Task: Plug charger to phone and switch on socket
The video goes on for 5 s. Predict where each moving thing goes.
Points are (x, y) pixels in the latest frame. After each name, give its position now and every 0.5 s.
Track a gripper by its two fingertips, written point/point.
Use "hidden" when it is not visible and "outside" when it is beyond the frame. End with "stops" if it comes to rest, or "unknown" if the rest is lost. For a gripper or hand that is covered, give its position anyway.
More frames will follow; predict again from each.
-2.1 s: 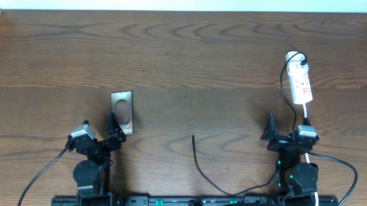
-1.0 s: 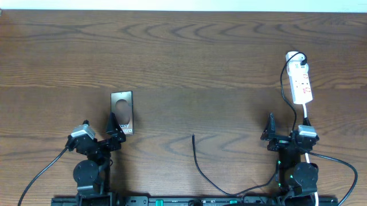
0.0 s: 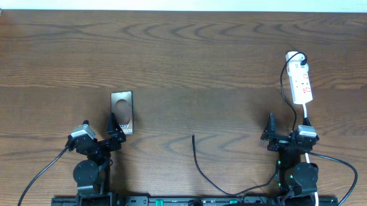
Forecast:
robot's left gripper: (89, 121)/(113, 114) (89, 121)/(113, 114) (89, 121)/(113, 114) (87, 119)/(113, 114) (82, 86)/(112, 84) (92, 77)/(118, 74) (93, 83)/(122, 80) (99, 100)/(127, 96) (110, 106)/(137, 104) (109, 110)/(135, 108) (107, 111)/(133, 109)

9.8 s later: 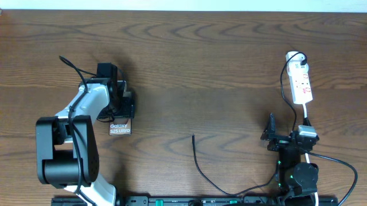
Galaxy smartphone: (120, 113) (120, 113) (120, 112) (123, 102) (149, 88) (153, 81) (157, 75) (154, 71) stops
robot's left gripper: (113, 115)/(132, 115) (113, 115)/(132, 115) (113, 113)/(132, 113) (115, 104)/(134, 103) (144, 92)/(157, 85) (163, 89)/(164, 68) (158, 85)/(155, 61) (155, 82)/(151, 58) (155, 79)/(151, 55) stops

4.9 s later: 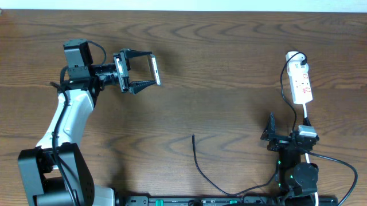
Galaxy smartphone: (154, 69) (154, 69) (154, 69) (152, 65) (147, 65) (137, 74) (139, 71) (141, 68) (152, 67) (167, 68) (177, 70)
robot's left gripper: (155, 78)/(151, 54) (155, 78)/(151, 54) (155, 78)/(151, 54) (155, 78)/(151, 54) (148, 69)/(149, 53) (133, 82)/(140, 66) (136, 80)/(144, 64) (140, 77)/(146, 61) (142, 75)/(147, 57) (164, 76)/(170, 59) (174, 79)/(181, 63)
robot's right gripper: (272, 114)/(304, 118) (272, 114)/(304, 118) (272, 114)/(304, 118) (272, 114)/(304, 118) (272, 114)/(304, 118) (272, 114)/(304, 118) (273, 113)/(305, 118) (253, 111)/(281, 106) (204, 81)/(217, 67) (182, 87)/(194, 74) (180, 94)/(193, 82)

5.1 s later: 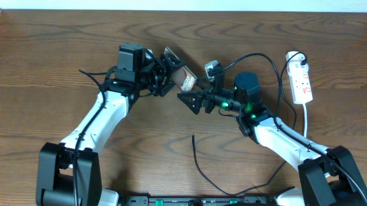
Galaxy smartphone: (179, 70) (186, 70) (186, 70) (187, 71) (192, 73) (199, 70) (201, 69) (190, 70) (181, 72) (178, 73) (177, 74)
robot's left gripper: (176, 80)/(184, 64) (182, 81)/(189, 63) (182, 81)/(190, 63) (184, 82)/(191, 64) (188, 84)/(196, 67) (188, 85)/(198, 64) (180, 81)/(187, 59) (170, 72)/(175, 51) (169, 70)/(174, 48) (169, 65)/(172, 52) (170, 60)/(171, 58)
robot's right gripper: (179, 95)/(192, 82) (183, 84)/(199, 78) (180, 85)/(194, 81) (183, 84)/(193, 82) (190, 82)/(191, 82) (192, 81)/(193, 81) (208, 70)/(208, 70) (187, 77)/(187, 77) (178, 75)/(178, 75) (175, 76)/(175, 76) (174, 77)/(174, 77)

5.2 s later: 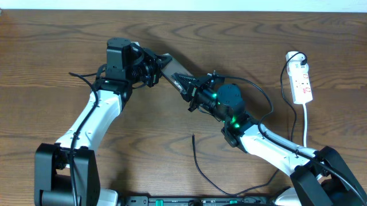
Galaxy smartphone: (177, 74) (167, 69) (133, 70) (116, 76) stops
robot's left gripper: (170, 59)/(170, 58) (163, 56)/(163, 55) (123, 52)/(123, 51) (114, 56)/(114, 55) stops
robot's right gripper: (174, 77)/(174, 77) (177, 64)/(171, 88) (170, 71)/(179, 81) (176, 99)/(201, 102) (173, 122)/(200, 122) (183, 139)/(206, 142) (182, 142)/(204, 145) (185, 144)/(205, 148) (190, 145)/(199, 147) (194, 143)/(196, 144) (181, 132)/(181, 132)

